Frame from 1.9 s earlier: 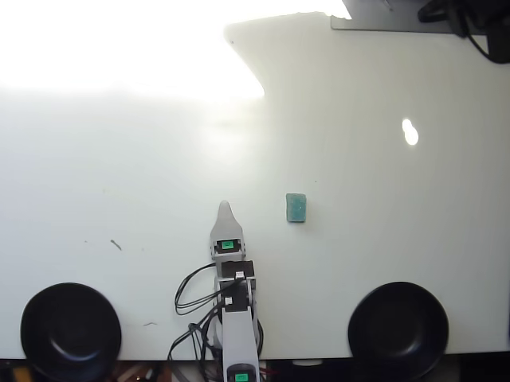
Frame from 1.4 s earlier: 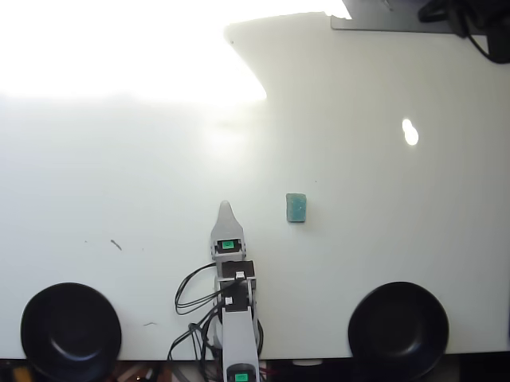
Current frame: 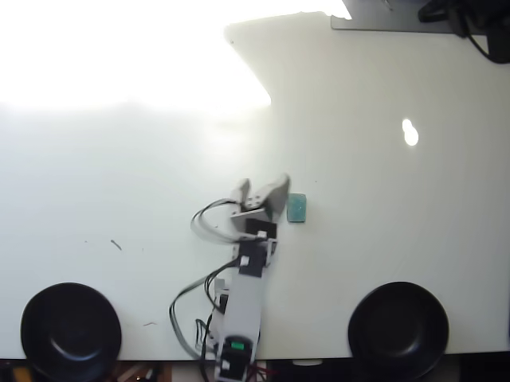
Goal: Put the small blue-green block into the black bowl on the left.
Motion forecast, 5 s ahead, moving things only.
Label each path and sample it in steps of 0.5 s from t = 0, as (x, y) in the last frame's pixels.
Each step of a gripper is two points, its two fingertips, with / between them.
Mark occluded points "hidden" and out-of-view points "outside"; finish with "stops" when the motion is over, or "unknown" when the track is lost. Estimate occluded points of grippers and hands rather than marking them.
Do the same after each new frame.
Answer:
small blue-green block: (296, 208) (297, 207) (297, 207) (265, 209) (185, 213) (113, 247) (89, 318) (74, 344) (55, 335) (53, 328) (59, 329)
gripper: (287, 160)/(257, 174) (327, 187)/(294, 194) (326, 200)/(299, 205) (307, 189)/(293, 193) (204, 167)/(197, 177) (100, 216)/(104, 225) (70, 307)/(78, 316) (46, 335)/(54, 346) (41, 328)/(51, 343) (40, 307)/(54, 328) (75, 236)/(82, 256)

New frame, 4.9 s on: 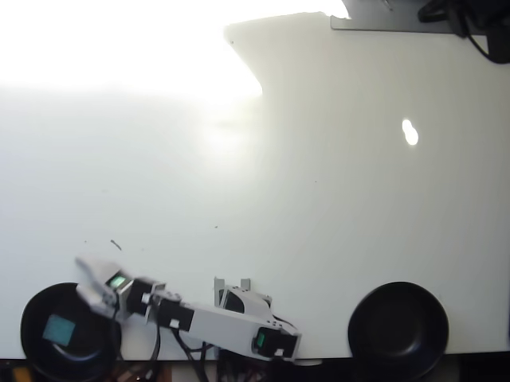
gripper: (59, 255)/(69, 276) (125, 198)/(131, 216) (196, 180)/(201, 199) (235, 191)/(235, 210) (233, 190)/(232, 215) (232, 191)/(231, 218) stops

